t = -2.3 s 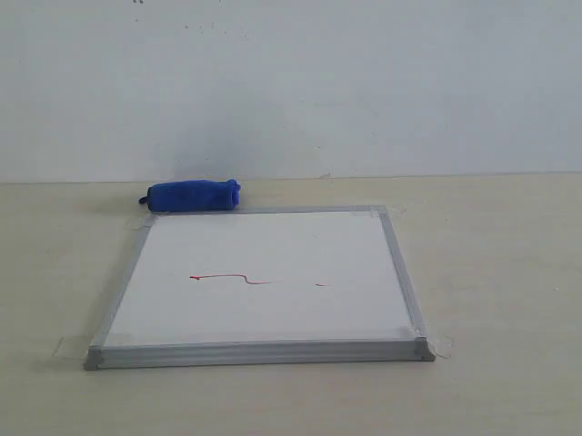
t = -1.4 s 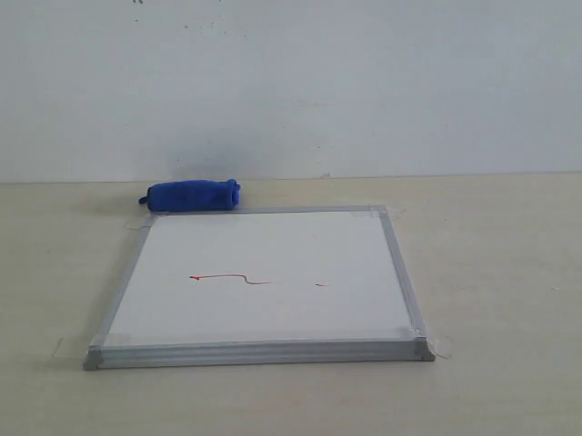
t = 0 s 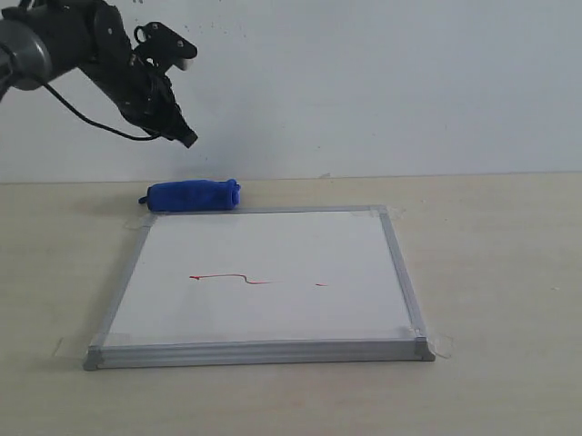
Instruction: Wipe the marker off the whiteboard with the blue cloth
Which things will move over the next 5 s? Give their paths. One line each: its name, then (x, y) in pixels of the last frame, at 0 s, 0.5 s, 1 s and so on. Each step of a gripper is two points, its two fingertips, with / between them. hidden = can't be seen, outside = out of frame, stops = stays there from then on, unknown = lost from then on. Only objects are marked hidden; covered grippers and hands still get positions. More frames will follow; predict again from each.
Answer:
rolled blue cloth: (193, 196) (193, 196) (193, 196) (193, 196) (193, 196) (192, 196) (189, 189) (177, 168) (156, 174) (168, 223) (191, 253)
robot's left gripper: (172, 126)/(181, 133) (180, 160)/(202, 184) (185, 173)/(204, 202) (191, 174)/(209, 203) (191, 171)/(210, 200) (192, 181)/(209, 208) (194, 191)/(197, 198) (185, 163)/(189, 168) (166, 167)/(172, 172) (170, 214)/(178, 217) (196, 250)/(203, 252)

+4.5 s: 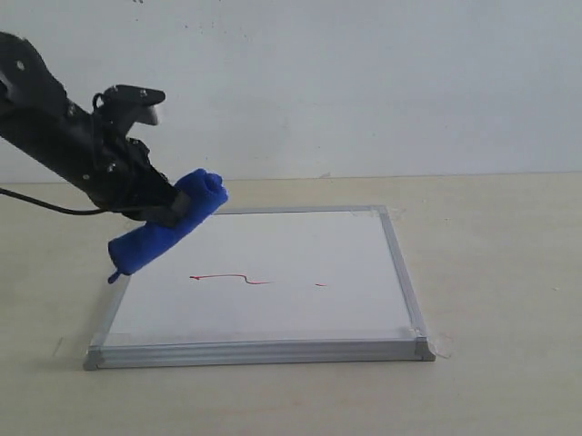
rolled blue cloth: (168, 223) (191, 253) (195, 257) (197, 260) (199, 264) (201, 267) (183, 254) (164, 240) (162, 240) (201, 257) (205, 262)
robot's left gripper: (170, 214)/(178, 217) (196, 250)/(203, 252) (193, 248)/(211, 255) (173, 220)/(203, 241) (163, 217)/(194, 252) (187, 234)/(214, 272) (187, 257)/(203, 284) (179, 260)/(187, 272) (158, 258)/(173, 264) (162, 258)/(176, 266) (222, 275)/(235, 285)

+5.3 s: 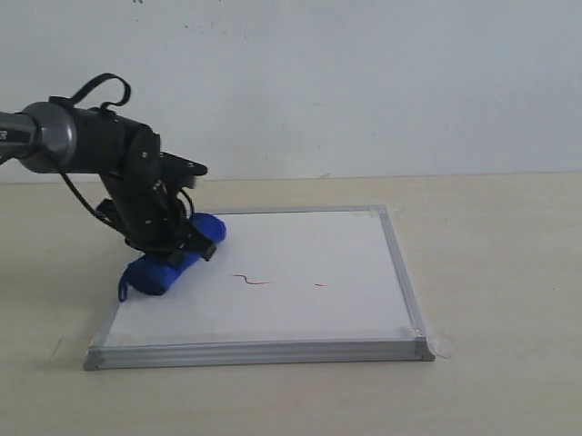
rolled blue cloth: (176, 255) (225, 269) (228, 268) (232, 267) (184, 257) (189, 262) (215, 269) (218, 274) (192, 257) (190, 262) (190, 263)
robot's left gripper: (165, 262)/(180, 268) (215, 277)/(228, 284) (158, 261)/(173, 264) (200, 270)/(213, 275) (153, 262)/(168, 266) (182, 272)/(195, 278) (153, 266)/(167, 270) (214, 286)/(228, 291) (183, 257)/(197, 263) (181, 263)/(196, 269) (180, 268)/(195, 274)

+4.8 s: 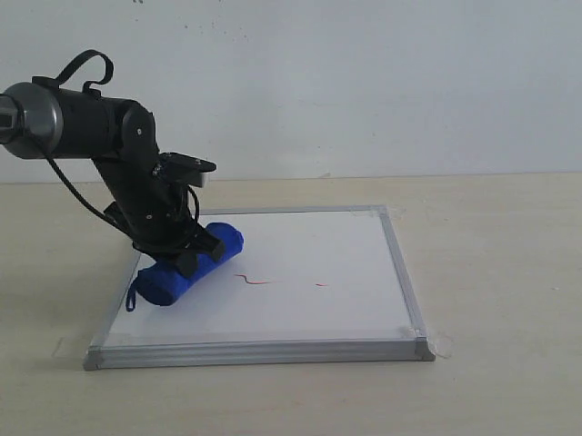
rolled blue cloth: (189, 264) (191, 261) (194, 259) (227, 264) (220, 258) (202, 249) (196, 247) (220, 266) (208, 260) (234, 270) (198, 237)
robot's left gripper: (180, 267)/(194, 273) (182, 265)/(196, 271) (184, 262)/(198, 268) (222, 267)/(236, 274) (187, 246)/(200, 255) (233, 265)/(246, 275) (176, 248)/(190, 256) (226, 268)/(239, 279) (194, 262)/(207, 271) (229, 272)/(241, 283) (191, 237)/(204, 246)

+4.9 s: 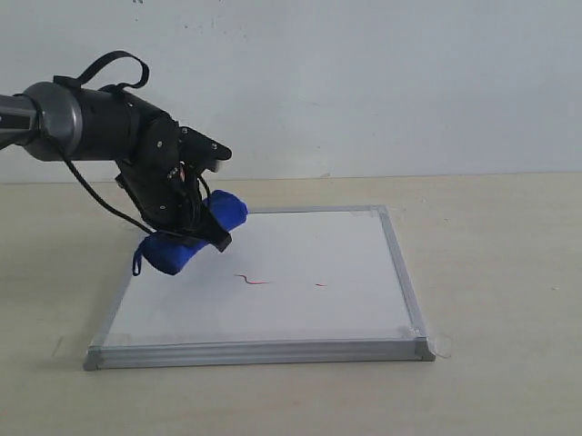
rolled blue cloth: (194, 233) (216, 256) (251, 260) (248, 261) (260, 269) (220, 259) (216, 259) (254, 274) (256, 279) (216, 271) (256, 272)
robot's left gripper: (187, 234)/(201, 243) (210, 259)/(222, 269) (240, 261)/(251, 272) (209, 249)/(222, 258) (253, 272)/(264, 283) (190, 254)/(202, 262) (247, 278)/(258, 289) (187, 259)/(200, 267) (247, 284)/(257, 295) (206, 277)/(217, 286) (250, 280)/(262, 288)

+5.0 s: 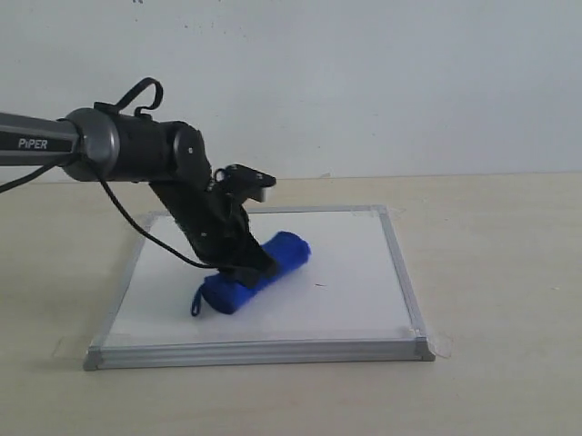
rolled blue cloth: (256, 272) (283, 297) (249, 272) (285, 260) (310, 269) (276, 273) (262, 271) (236, 267) (283, 275) (310, 268) (331, 272)
robot's left gripper: (250, 280)/(262, 288) (223, 279)/(234, 286) (258, 275)/(270, 281) (277, 258)/(291, 263) (321, 283)/(335, 291) (233, 265)/(246, 274) (322, 301)/(332, 317) (203, 266)/(215, 277) (329, 292)/(338, 308) (304, 265)/(314, 278) (327, 282)/(336, 296)

